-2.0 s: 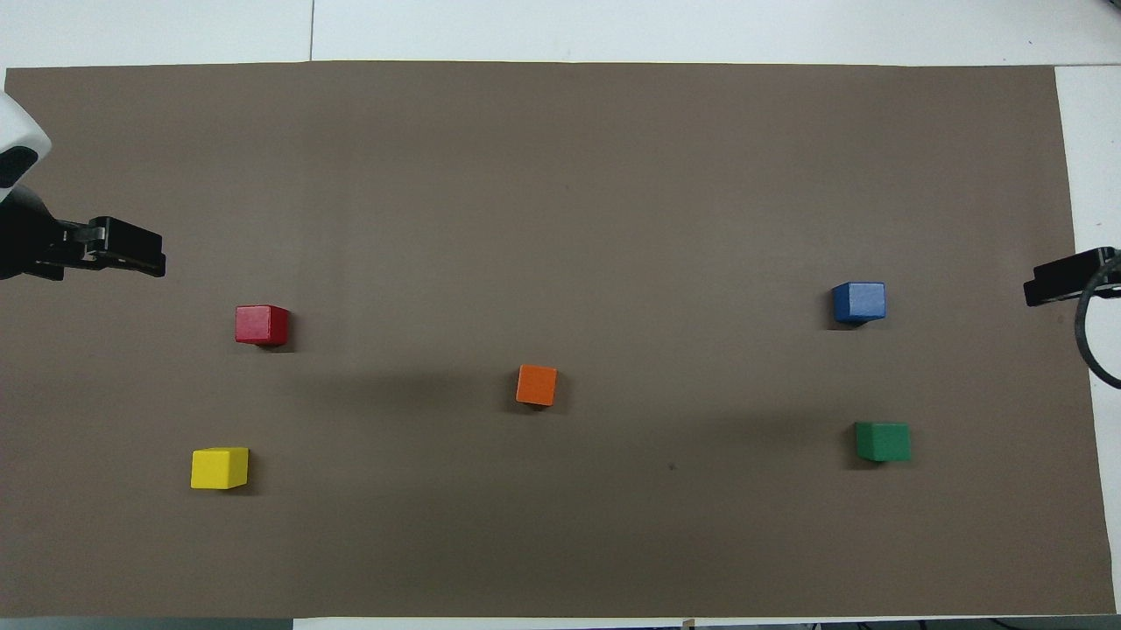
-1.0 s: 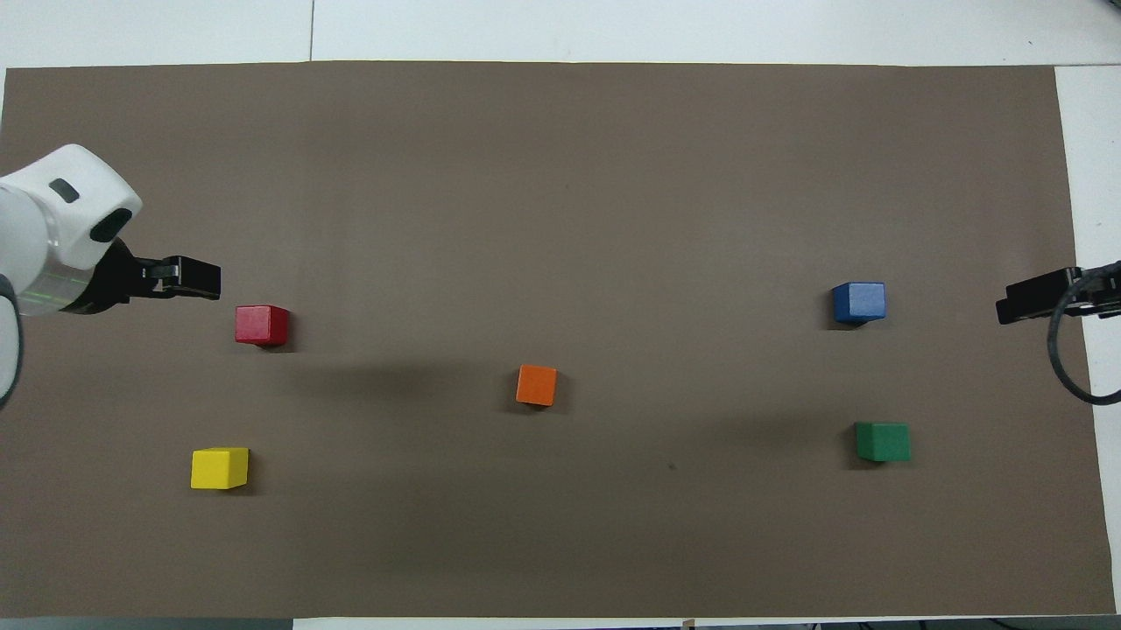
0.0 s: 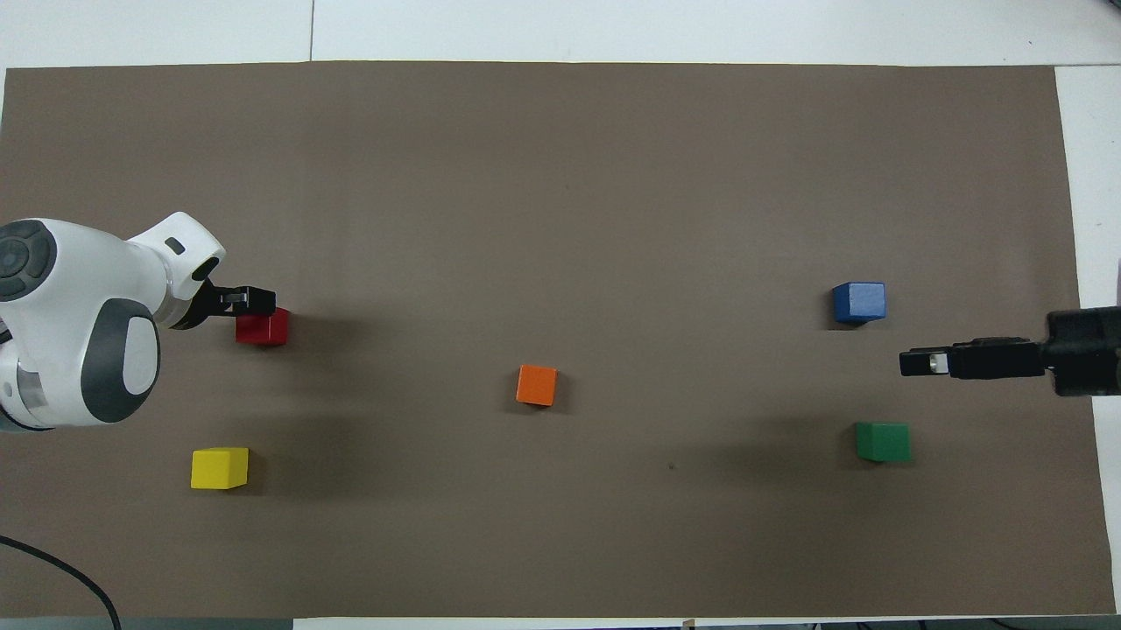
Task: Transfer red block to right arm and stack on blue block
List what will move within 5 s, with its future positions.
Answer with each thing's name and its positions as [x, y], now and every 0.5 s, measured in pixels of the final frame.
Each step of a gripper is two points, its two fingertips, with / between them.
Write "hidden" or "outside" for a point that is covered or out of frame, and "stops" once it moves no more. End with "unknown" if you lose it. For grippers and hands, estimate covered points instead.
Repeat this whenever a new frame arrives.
red block: [263, 326] [262, 326] [260, 327] [269, 325] [310, 314] [437, 383] [524, 395] [535, 407] [537, 415] stops
robot's left gripper: [264, 305]/[201, 308] [272, 310]/[209, 313] [278, 317]/[216, 320] [273, 324]/[236, 326] [330, 296]/[292, 315] [440, 348]/[408, 393] [527, 368]/[524, 425] [535, 379]/[541, 433] [541, 388]/[549, 442] [539, 396]/[546, 450] [533, 369]/[546, 460]
robot's right gripper: [907, 360]/[898, 364] [805, 367]/[831, 367] [727, 402]/[791, 404] [668, 413]/[744, 406] [606, 412]/[680, 401] [578, 405]/[643, 393] [556, 409]/[622, 399] [529, 422]/[599, 412] [518, 431]/[587, 420] [516, 440]/[559, 433] [514, 440]/[556, 433]

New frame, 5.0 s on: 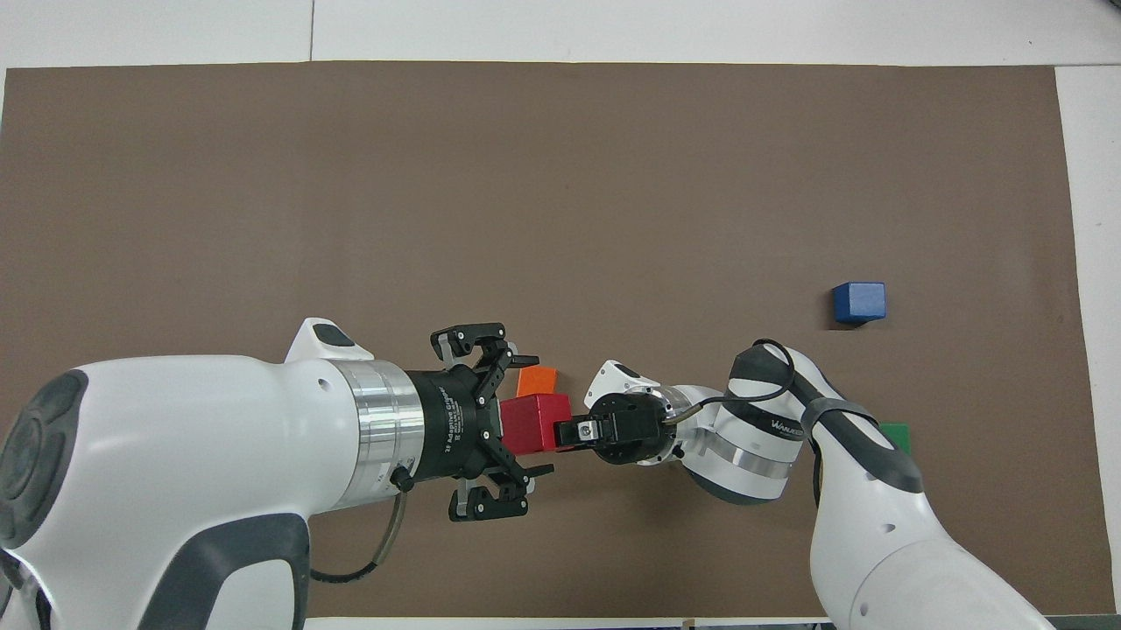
red block: [536, 423] [547, 395] [621, 370] [701, 381] [782, 373] [889, 332] [920, 312] [896, 304] [882, 299] [875, 295] [872, 292]
robot's left gripper: [531, 365]/[544, 461] [447, 324]/[441, 421] [277, 311]/[217, 374] [199, 296]/[107, 315] [186, 297]/[93, 312] [182, 297]/[89, 312] [171, 281]/[78, 295] [146, 281]/[54, 289] [157, 279]/[64, 284] [175, 278]/[81, 280] [170, 273]/[73, 274]
robot's right gripper: [514, 439]/[556, 433] [526, 412]/[566, 404] [603, 389]/[631, 377] [699, 400]/[709, 394] [791, 387]/[775, 389] [910, 341]/[874, 348] [945, 319]/[901, 325] [910, 313]/[867, 314] [901, 306]/[859, 306] [893, 304]/[853, 304] [892, 302]/[850, 300]

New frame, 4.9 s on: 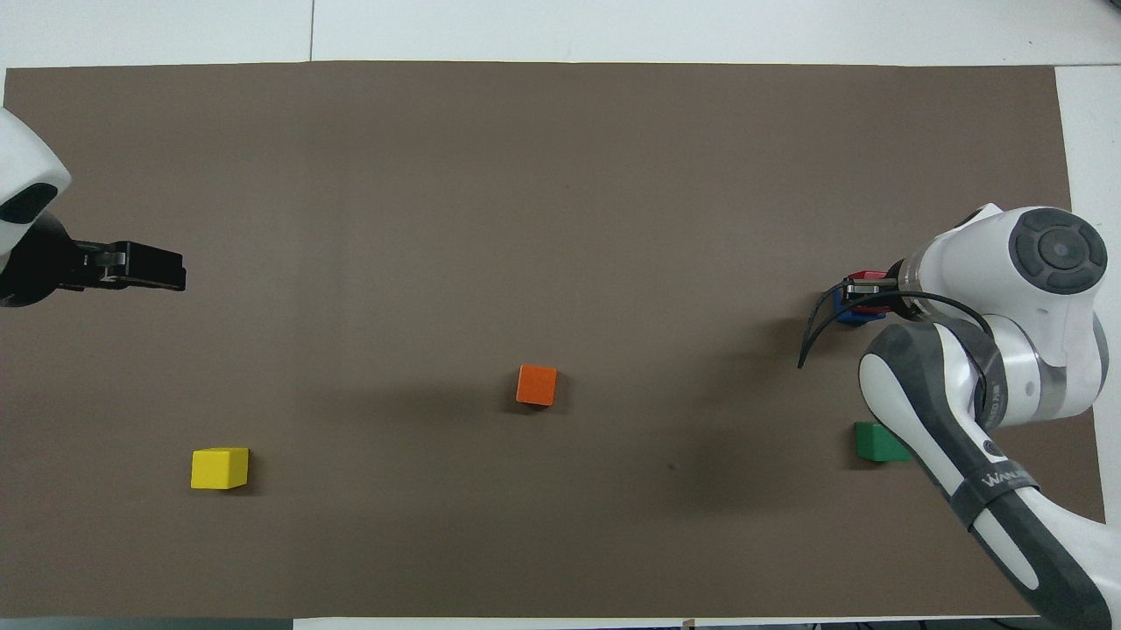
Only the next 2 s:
robot's left gripper: [174, 276]/[78, 277] [162, 267]/[64, 269] [153, 268]/[55, 270] stops
robot's right gripper: [891, 301]/[851, 299] [906, 306]/[839, 302] [946, 290]/[872, 295] [1021, 274]/[933, 283] [1112, 297]/[1011, 307]

